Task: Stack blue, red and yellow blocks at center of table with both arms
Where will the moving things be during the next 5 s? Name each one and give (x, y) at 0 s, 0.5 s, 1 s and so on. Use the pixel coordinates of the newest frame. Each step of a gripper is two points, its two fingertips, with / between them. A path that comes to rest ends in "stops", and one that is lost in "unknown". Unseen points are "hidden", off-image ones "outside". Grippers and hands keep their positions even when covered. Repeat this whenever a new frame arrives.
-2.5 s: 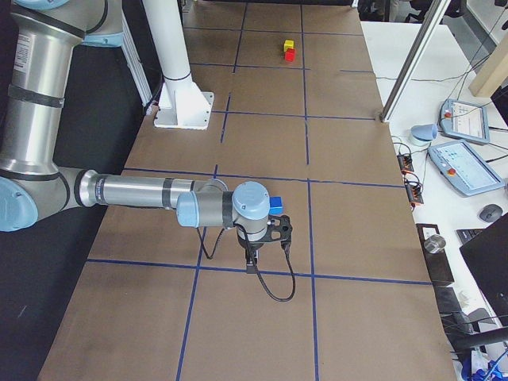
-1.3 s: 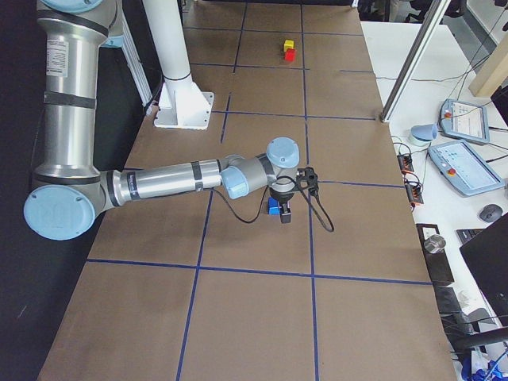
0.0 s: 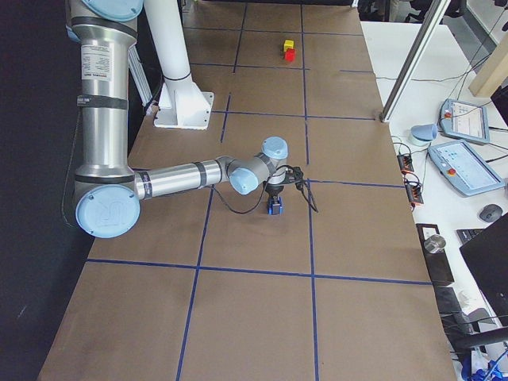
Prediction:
blue block: (275, 206) (275, 205) (280, 186) (287, 158) (287, 148) (284, 133) (281, 117) (280, 112) stops
robot's right gripper: (271, 196)/(274, 215) (274, 200)/(277, 213) (278, 194)/(280, 204) (288, 156)/(289, 166) (291, 117)/(291, 125) (284, 106)/(283, 113) (282, 110)/(281, 117) (282, 109)/(281, 118) (289, 101)/(287, 113) (308, 111)/(307, 125) (317, 148)/(321, 164)

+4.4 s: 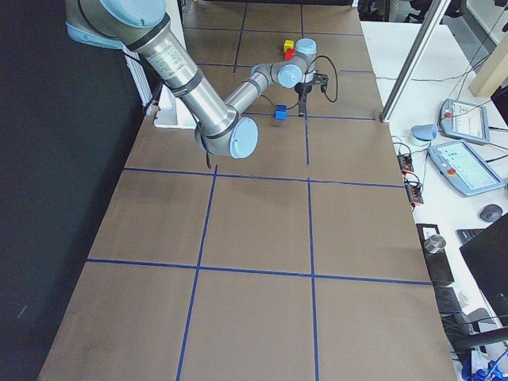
robot's left gripper: outside/(266, 1) outside/(266, 1) outside/(267, 1) outside (294, 0)/(290, 6) (293, 24)/(289, 30) (297, 40)/(293, 46) (294, 49)/(291, 56) (291, 54)/(288, 61) (290, 56)/(288, 62) (292, 58)/(290, 62)
robot's right gripper: (302, 105)/(301, 118) (316, 137)/(318, 153) (317, 180)/(325, 199) (290, 237)/(299, 262) (273, 253)/(279, 282) (273, 254)/(277, 283) stops

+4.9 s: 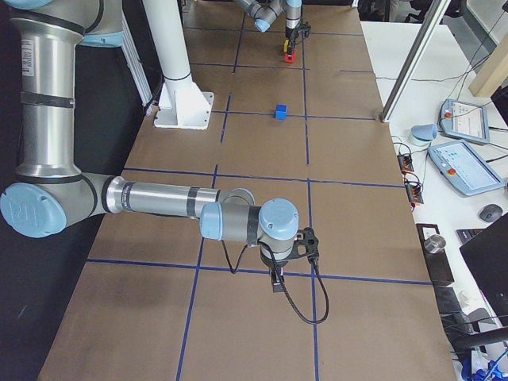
red block: (290, 56) (288, 67) (287, 77) (285, 87) (281, 98) (280, 102) stops
robot's left gripper: (291, 58)/(289, 62) (297, 60)/(296, 64) (294, 73)/(294, 78) (283, 91)/(283, 98) (280, 99)/(280, 105) (281, 101)/(281, 108) (280, 102)/(281, 109) (281, 102)/(281, 109) (281, 103)/(282, 110) (282, 103)/(282, 110) (285, 98)/(286, 108)

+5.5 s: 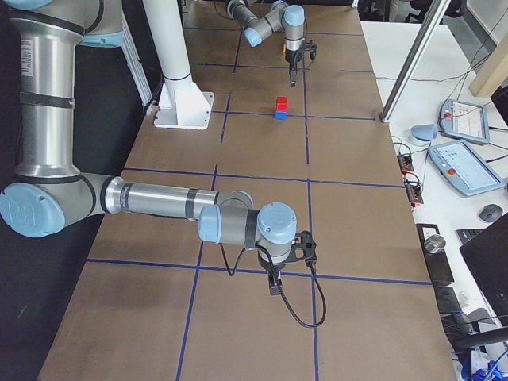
yellow block: (288, 46) (288, 46) (288, 46) (288, 46) (289, 46) (290, 48) (291, 49) (295, 53) (298, 64) (292, 87) (288, 91)
robot's left gripper: (292, 78)/(292, 88) (295, 49)/(293, 58) (292, 34)/(289, 42) (290, 39)/(288, 46) (288, 42)/(286, 49) (286, 47)/(284, 54) (287, 51)/(286, 56) (296, 52)/(295, 56) (294, 67)/(294, 73) (289, 88)/(289, 94) (284, 94)/(285, 100)

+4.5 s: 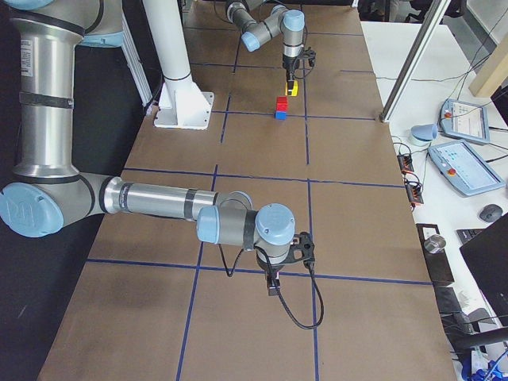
yellow block: (291, 88) (288, 91) (285, 94) stops
robot's left gripper: (289, 89)/(289, 95) (284, 94)/(285, 100) (282, 95)/(282, 102) (281, 96)/(281, 102) (280, 96)/(281, 102) (280, 95)/(281, 102) (280, 96)/(281, 102) (281, 93)/(282, 103) (283, 87)/(284, 98) (292, 62)/(291, 72) (301, 26)/(298, 34)

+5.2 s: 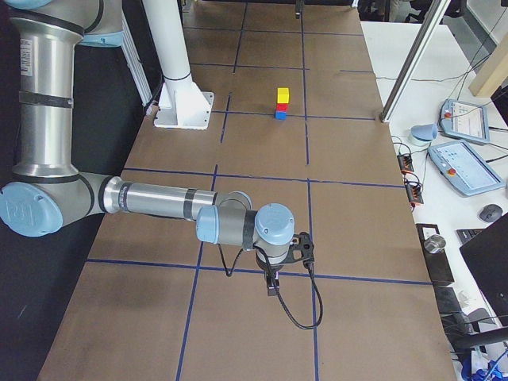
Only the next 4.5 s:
robot's left gripper: (300, 15)/(297, 22) (288, 3)/(285, 10) outside/(277, 5) outside/(274, 3) stops

